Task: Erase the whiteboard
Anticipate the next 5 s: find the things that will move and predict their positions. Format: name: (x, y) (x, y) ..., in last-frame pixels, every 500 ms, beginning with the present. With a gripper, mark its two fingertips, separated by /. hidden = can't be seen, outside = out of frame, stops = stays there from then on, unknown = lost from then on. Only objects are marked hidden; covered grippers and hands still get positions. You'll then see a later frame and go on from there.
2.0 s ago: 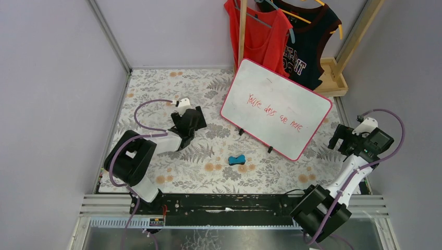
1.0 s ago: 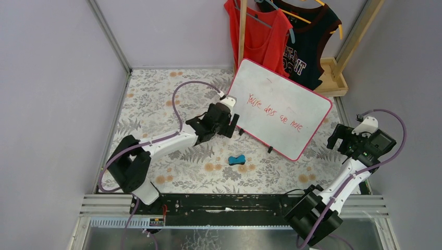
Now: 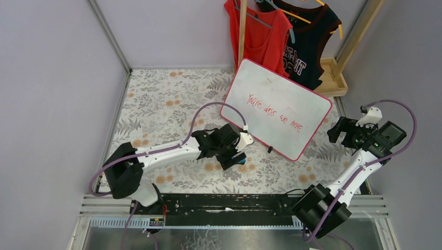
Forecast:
blue eraser: (237, 160) hidden (237, 160) (237, 160) (237, 160) (235, 150) (229, 137) (214, 117) (217, 117) (222, 119) (225, 121)
robot's left gripper: (226, 151)/(232, 165) (233, 155)/(237, 166) (238, 154)/(242, 164) (237, 156)/(240, 165) (237, 158)/(239, 162) (238, 152)/(239, 156) (224, 134)/(226, 136) (215, 121)/(218, 122) (217, 121)/(220, 122) (222, 123)/(225, 124) (224, 124)/(227, 125)
robot's right gripper: (329, 131)/(349, 135) (328, 132)/(348, 136) (327, 133)/(347, 137) (327, 133)/(346, 137) (327, 134)/(346, 137) (327, 134)/(346, 138) (326, 134)/(345, 138) (326, 128)/(341, 130) (333, 116)/(346, 115) (334, 113)/(342, 112) (324, 113)/(330, 112)

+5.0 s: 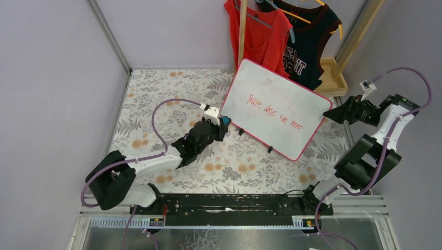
blue eraser: (225, 121) (226, 120) (231, 115) (237, 107) (239, 97) (247, 89) (247, 85) (249, 89) (255, 93) (259, 95) (252, 88)
robot's left gripper: (224, 124)/(227, 125) (225, 123)/(228, 124) (229, 118)/(232, 119) (235, 109)/(238, 110) (237, 98)/(240, 99) (245, 89)/(248, 91) (244, 85)/(247, 86) (245, 90)/(248, 91) (258, 99)/(261, 101) (253, 95)/(256, 97) (240, 84)/(243, 85)
robot's right gripper: (324, 113)/(330, 112) (318, 109)/(323, 109) (319, 109)/(320, 109) (316, 108)/(316, 108) stops

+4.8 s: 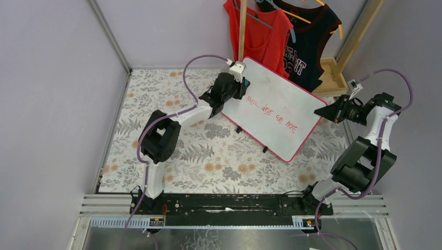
blue eraser: (245, 84) (260, 94) (262, 99) (259, 101) (261, 107) (255, 104) (272, 114) (290, 124) (281, 115) hidden hidden
robot's left gripper: (240, 85)/(243, 86) (248, 91)/(251, 92) (261, 105)/(263, 107) (230, 92)/(232, 93) (257, 109)/(260, 110) (250, 105)/(253, 106) (245, 101)/(248, 102) (284, 119)/(287, 121) (275, 116)/(278, 118) (246, 99)/(249, 100) (270, 115)/(273, 116)

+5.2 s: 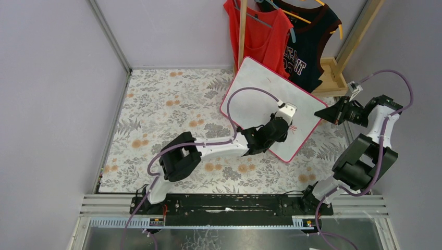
robot's left gripper: (282, 125)/(285, 126) (266, 120)/(269, 122) (245, 106)/(248, 107) (284, 123)/(287, 125) (290, 132)/(293, 134) (263, 111)/(266, 112) (292, 126)/(295, 128) (291, 134)/(294, 137) (291, 113)/(294, 115) (298, 123)/(300, 125) (293, 131)/(296, 133)

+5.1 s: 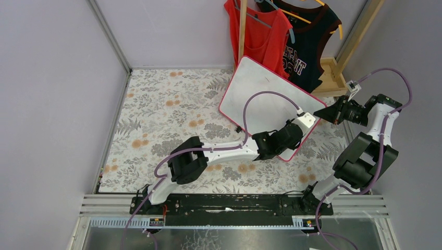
robot's left gripper: (293, 131)/(295, 133) (292, 116)/(295, 118) (283, 113)/(286, 115) (295, 127)/(298, 129) (294, 134)/(296, 136) (289, 124)/(291, 126) (271, 112)/(274, 114) (247, 114)/(250, 116) (236, 120)/(239, 121) (223, 118)/(227, 119) (219, 121)/(223, 122)
robot's right gripper: (314, 113)/(314, 113) (314, 113)/(314, 113) (314, 113)/(314, 113) (314, 113)/(314, 113) (314, 113)/(314, 113) (314, 113)/(314, 113) (314, 113)/(314, 113) (314, 113)/(314, 113) (311, 118)/(316, 115) (314, 116)/(322, 114) (319, 115)/(331, 112)

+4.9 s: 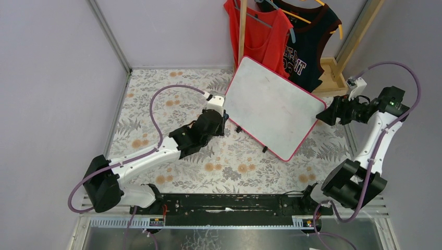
blue eraser: (224, 116) (213, 116) hidden hidden (182, 104) (189, 106) stops
robot's left gripper: (220, 120)/(224, 121) (210, 120)/(214, 120) (199, 110)/(203, 110) (184, 100)/(187, 99) (174, 103)/(179, 102) (170, 111)/(180, 110) (161, 119)/(180, 117) (159, 120)/(177, 118) (158, 118)/(176, 116) (155, 122)/(174, 119) (155, 120)/(174, 117)
robot's right gripper: (317, 116)/(328, 112) (331, 123)/(350, 122) (337, 137)/(356, 141) (334, 141)/(352, 145) (330, 138)/(347, 142) (328, 136)/(346, 140) (326, 136)/(344, 139) (326, 136)/(343, 139) (324, 137)/(342, 140) (318, 136)/(337, 139) (316, 134)/(333, 138)

